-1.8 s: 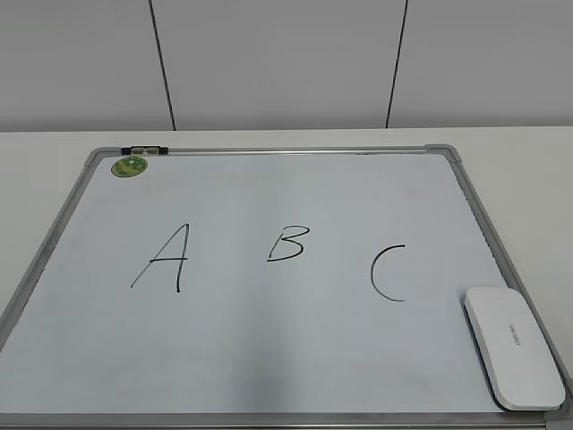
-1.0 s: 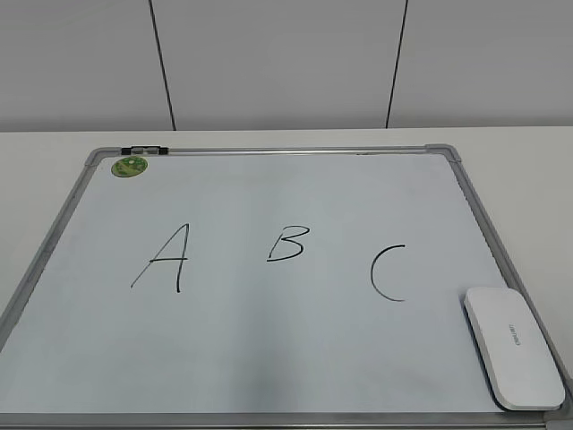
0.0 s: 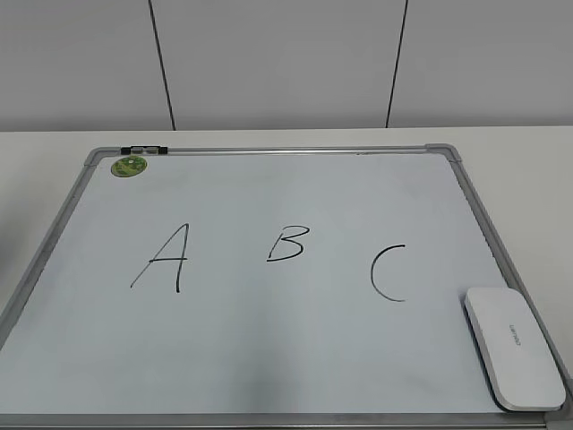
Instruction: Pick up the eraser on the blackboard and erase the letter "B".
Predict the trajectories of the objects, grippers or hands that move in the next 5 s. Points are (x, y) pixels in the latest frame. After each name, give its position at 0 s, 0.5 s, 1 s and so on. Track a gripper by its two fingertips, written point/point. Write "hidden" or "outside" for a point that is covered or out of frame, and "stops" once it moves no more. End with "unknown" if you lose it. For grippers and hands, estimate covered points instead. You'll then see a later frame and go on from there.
left gripper: outside outside (0, 220)/(2, 219) (15, 241)/(38, 241) (24, 256)/(48, 256) (30, 256)/(47, 256) (35, 256)/(46, 256) stops
right gripper: outside outside outside outside outside outside outside outside outside (512, 316)/(571, 320) (498, 342)/(571, 345)

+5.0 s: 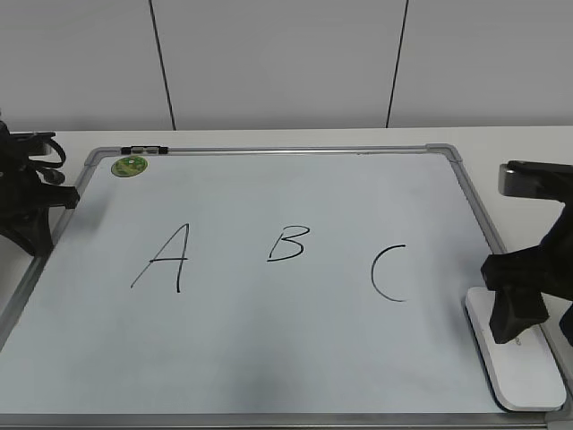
white board eraser: (514, 348) (514, 348) (514, 348) (514, 348) (514, 348) (514, 348) (514, 348) (514, 348) (514, 348) (514, 348) (514, 329)
right gripper: (498, 342)/(571, 345) (484, 335)/(563, 339) (484, 336)/(565, 340) (486, 342)/(566, 346) (482, 349)/(558, 352) (478, 346)/(553, 349) (474, 344)/(550, 343) (476, 346)/(549, 343) (477, 350)/(551, 346) (476, 354)/(552, 348) (476, 335)/(551, 329)

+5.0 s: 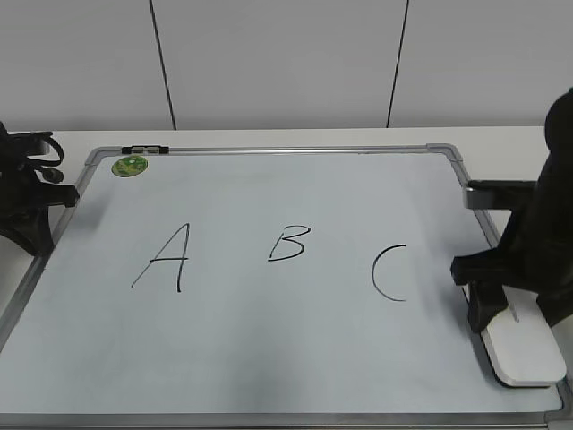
white board eraser: (514, 326) (448, 262) (401, 238) (362, 228) (329, 223) (329, 227) (327, 227) (313, 233) (281, 245) (262, 253) (272, 248)
right gripper: (475, 332)/(551, 326) (414, 269)/(480, 256) (370, 243)/(430, 230) (333, 233)/(388, 220) (303, 227)/(355, 215) (302, 232)/(354, 219) (301, 233)/(352, 220) (286, 239)/(338, 224) (253, 252)/(305, 236) (234, 258)/(287, 244) (244, 253)/(297, 240)

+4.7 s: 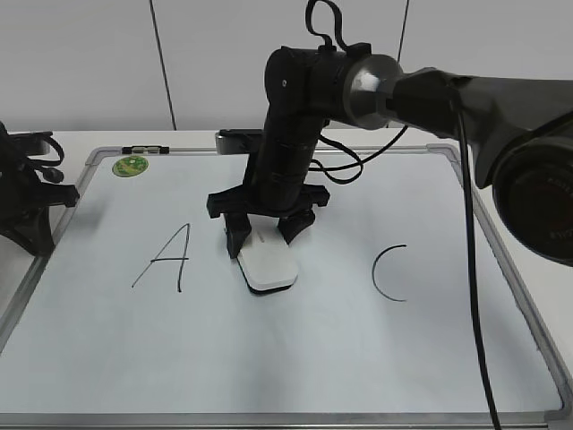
white board eraser: (262, 253) (280, 244) (298, 236) (316, 227) (287, 244) (258, 261) (245, 270) (324, 203) (419, 189) (471, 185) (475, 185)
right gripper: (234, 258)/(287, 244) (252, 249)/(305, 237) (270, 240)/(323, 230) (288, 231)/(341, 222) (257, 250)/(312, 236) (228, 268)/(283, 250) (213, 277)/(270, 259) (294, 208)/(348, 194) (389, 194)/(446, 183) (442, 189)/(500, 183) (445, 188)/(504, 183)

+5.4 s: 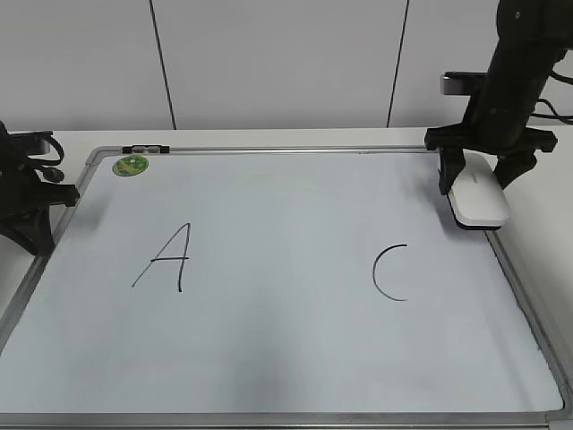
white board eraser: (473, 191) (466, 209) (464, 214) stops
left gripper: (36, 255)/(47, 255) (36, 255)/(47, 255) (36, 255)/(47, 255) (36, 255)/(47, 255) (17, 246)/(49, 246) (2, 219)/(40, 218) (1, 162)/(11, 160) (0, 116)/(2, 114) outside outside outside
right gripper: (443, 194)/(501, 189) (437, 213)/(493, 207) (435, 220)/(491, 213) (432, 220)/(491, 218) (438, 201)/(498, 200) (453, 175)/(514, 175) (480, 145)/(544, 147) (497, 123)/(563, 126) outside outside outside

